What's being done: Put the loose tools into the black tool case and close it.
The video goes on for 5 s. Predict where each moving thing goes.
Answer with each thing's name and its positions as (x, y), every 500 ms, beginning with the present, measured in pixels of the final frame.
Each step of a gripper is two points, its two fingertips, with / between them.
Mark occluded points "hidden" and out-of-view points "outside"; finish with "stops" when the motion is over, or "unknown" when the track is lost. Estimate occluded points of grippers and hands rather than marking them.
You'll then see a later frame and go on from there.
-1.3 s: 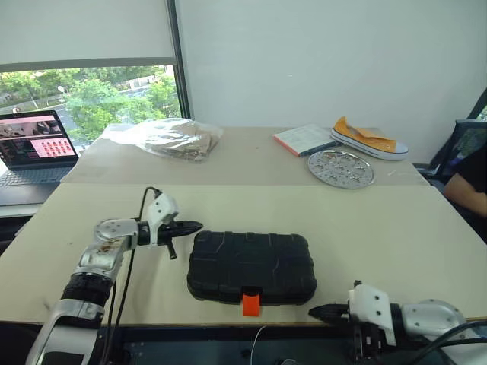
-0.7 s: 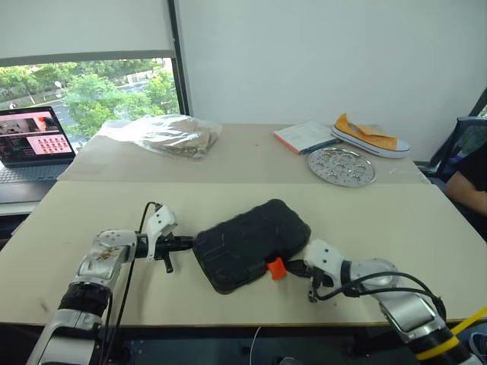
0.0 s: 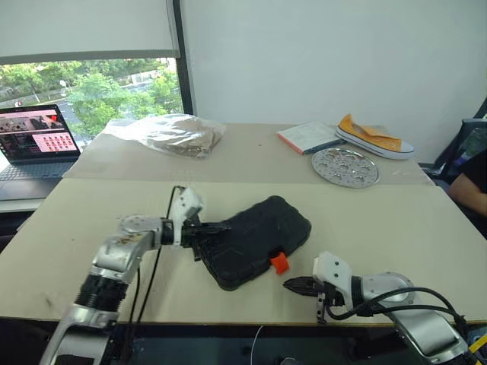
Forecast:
left gripper: (231, 227)/(230, 230) (237, 221)/(236, 224) (236, 219)/(234, 222) (238, 222)/(237, 225) (239, 223)/(238, 226) (239, 223)/(237, 226) (238, 222)/(236, 225) (242, 225)/(240, 228) (254, 228)/(253, 231) (253, 226)/(252, 228) (250, 226)/(248, 229)
right gripper: (283, 284)/(284, 286) (280, 278)/(281, 281) (275, 271)/(276, 274) (279, 272)/(280, 275) (283, 266)/(284, 269) (282, 264)/(283, 266) (276, 264)/(277, 267) (277, 261)/(278, 263) (282, 260)/(283, 262) (277, 258)/(278, 260) (269, 257)/(270, 259)

